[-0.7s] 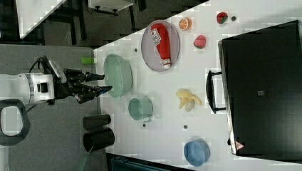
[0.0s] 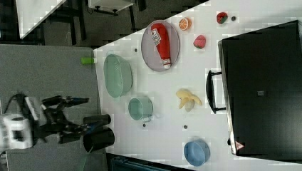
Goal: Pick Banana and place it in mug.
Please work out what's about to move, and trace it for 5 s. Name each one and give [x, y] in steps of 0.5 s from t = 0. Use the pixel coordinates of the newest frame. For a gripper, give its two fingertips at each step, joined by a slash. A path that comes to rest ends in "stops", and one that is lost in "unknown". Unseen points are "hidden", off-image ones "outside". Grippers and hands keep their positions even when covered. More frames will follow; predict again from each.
yellow peeled toy banana: [188, 99] [188, 99] [188, 99] [188, 98] [187, 96] [184, 95] [168, 98] [151, 102] [131, 108] [110, 114] [106, 117]
black robot gripper: [89, 100]/[101, 123] [120, 97]/[133, 116] [152, 93]/[164, 109] [172, 92]/[183, 104] [177, 92]/[186, 101] [178, 92]/[186, 99] [162, 95]/[171, 102] [145, 99]/[155, 107] [125, 105]/[134, 113] [105, 111]/[114, 119] [102, 114]/[110, 121]

